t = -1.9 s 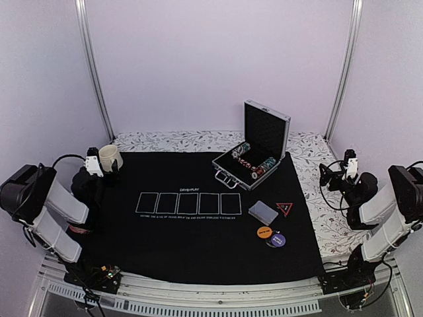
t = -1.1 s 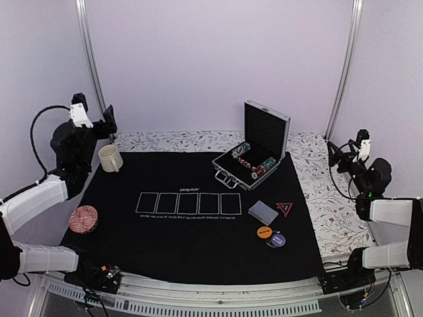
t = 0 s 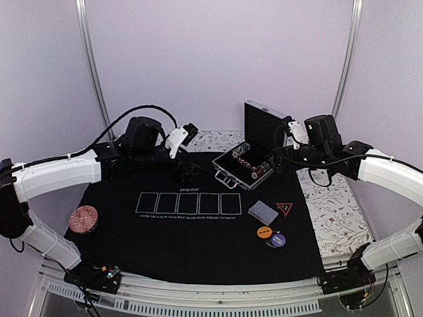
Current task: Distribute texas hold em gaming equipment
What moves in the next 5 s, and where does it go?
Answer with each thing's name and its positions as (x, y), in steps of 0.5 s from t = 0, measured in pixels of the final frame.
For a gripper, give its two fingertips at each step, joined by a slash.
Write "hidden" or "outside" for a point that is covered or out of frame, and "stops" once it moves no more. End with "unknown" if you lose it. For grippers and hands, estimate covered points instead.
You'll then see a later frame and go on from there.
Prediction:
purple small blind button: (278, 240) (278, 240) (278, 240) (278, 240) (278, 240) (278, 240) (278, 240) (287, 236) (297, 232) stops
left gripper: (206, 172)/(189, 155) (202, 172)/(185, 157) (200, 172)/(184, 157) stops
right gripper: (266, 160)/(278, 153) (260, 181)/(271, 184) (262, 186)/(272, 192) (265, 217)/(279, 217) (269, 239)/(286, 234) (270, 244)/(287, 238) (271, 243)/(286, 239) (280, 239)/(294, 235) (291, 233)/(305, 230) (287, 234)/(307, 230) (282, 238)/(300, 234)

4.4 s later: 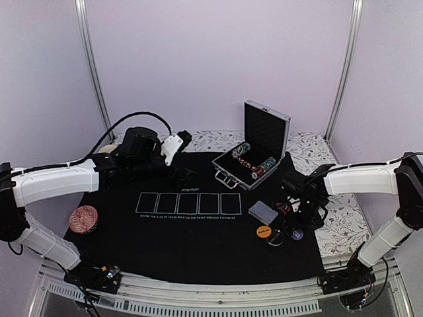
clear round dealer button: (275, 238) (277, 239) (279, 241) (280, 242) hidden hidden (181, 243) hidden (178, 244) stops
left gripper: (198, 173)/(182, 158) (197, 173)/(182, 158) (197, 173)/(181, 158) (195, 170)/(178, 157) (182, 155)/(163, 147) (166, 140)/(145, 136) (157, 132)/(135, 130) (163, 137)/(142, 134) (202, 161)/(185, 150) (212, 173)/(198, 159) (211, 173)/(197, 160)
right gripper: (288, 234)/(307, 230) (282, 237)/(301, 234) (277, 241)/(294, 237) (266, 241)/(282, 238) (231, 222)/(245, 221) (194, 229)/(207, 230) (171, 249)/(184, 253) (182, 248)/(195, 253) (262, 217)/(274, 214) (289, 226)/(305, 223) (290, 234)/(306, 232)

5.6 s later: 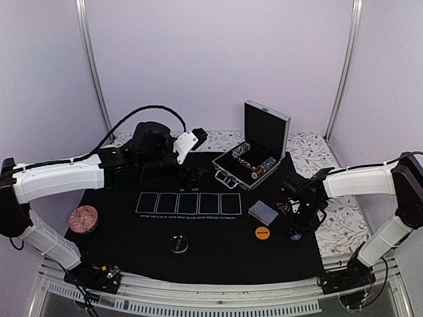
purple small blind button: (295, 234) (295, 234) (295, 233) (297, 231) hidden (221, 189) (208, 182) hidden hidden hidden (128, 186)
left gripper: (210, 172)/(197, 160) (209, 172)/(196, 160) (209, 172)/(196, 159) (208, 172)/(196, 159) (207, 170)/(193, 157) (197, 164)/(186, 148) (201, 174)/(199, 161) (206, 177)/(205, 168) (200, 178)/(199, 172) (168, 183)/(166, 177) (136, 188)/(133, 181)
right gripper: (289, 234)/(302, 232) (289, 234)/(302, 232) (289, 234)/(302, 231) (290, 229)/(303, 227) (276, 206)/(286, 203) (218, 195)/(225, 189) (206, 187)/(213, 179) (205, 183)/(211, 173) (208, 189)/(217, 173) (215, 196)/(224, 182) (222, 203)/(232, 190)

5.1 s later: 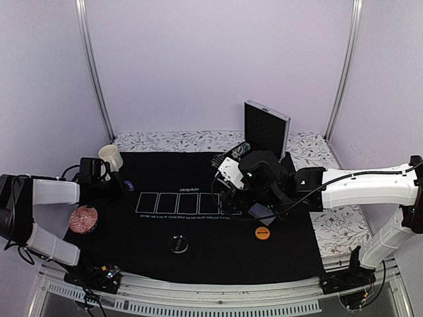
purple small blind button: (128, 186) (124, 191) (122, 197) stops
orange big blind button: (262, 233) (262, 233) (262, 233) (262, 233) (262, 233) (262, 233) (262, 233) hidden hidden (108, 222) (108, 222)
left gripper: (129, 190)/(126, 182) (125, 194)/(121, 186) (121, 196)/(119, 185) (125, 172)/(115, 162) (140, 161)/(130, 151) (147, 156)/(137, 147) (150, 158)/(141, 149) (159, 162)/(151, 152) (179, 168)/(174, 159) (200, 174)/(196, 167) (186, 182)/(177, 178)
right gripper: (223, 205)/(234, 192) (223, 204)/(234, 191) (224, 202)/(236, 191) (256, 206)/(271, 202) (256, 229)/(273, 222) (257, 238)/(272, 232) (253, 236)/(265, 232) (241, 234)/(250, 228) (229, 221)/(238, 213) (217, 208)/(226, 198) (219, 208)/(229, 198)

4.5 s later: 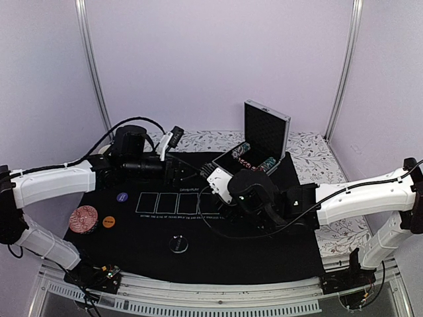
orange big blind button: (108, 222) (108, 222) (108, 222) (108, 222) (108, 222) (112, 222) (120, 222) (124, 223) stops
left gripper: (202, 174)/(198, 168) (184, 183)/(175, 179) (166, 192)/(152, 190) (149, 201)/(128, 201) (131, 209)/(105, 212) (126, 215)/(97, 219) (131, 217)/(103, 221) (134, 217)/(107, 222) (134, 216)/(109, 219) stops
right gripper: (215, 207)/(225, 197) (219, 208)/(229, 198) (223, 209)/(233, 200) (226, 211)/(236, 201) (230, 212)/(240, 203) (231, 213)/(241, 204) (231, 214)/(241, 204) stops

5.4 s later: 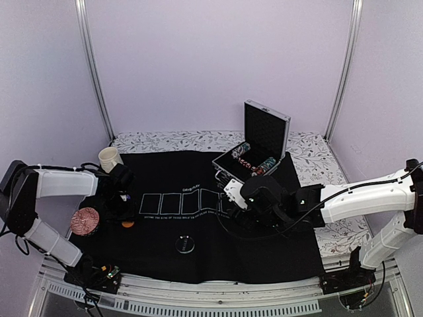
orange big blind button: (128, 222) (127, 222) (129, 220) (130, 220) (130, 220) (130, 220) (130, 217) (138, 209) (160, 192) (183, 175) (186, 172)
left gripper: (134, 219)/(112, 221) (133, 216)/(115, 219) (132, 214)/(118, 216) (132, 213)/(120, 216) (135, 216)/(121, 218) (136, 217)/(123, 219) (137, 214)/(123, 216) (144, 207)/(131, 208) (166, 190)/(154, 191) (188, 174)/(178, 175) (187, 173)/(176, 176)
right gripper: (229, 215)/(239, 206) (229, 215)/(239, 206) (229, 215)/(239, 206) (229, 215)/(239, 206) (229, 215)/(239, 206) (229, 215)/(239, 206) (229, 215)/(239, 206) (239, 209)/(247, 200) (269, 191)/(273, 183) (299, 173)/(299, 165) (295, 176)/(295, 168)

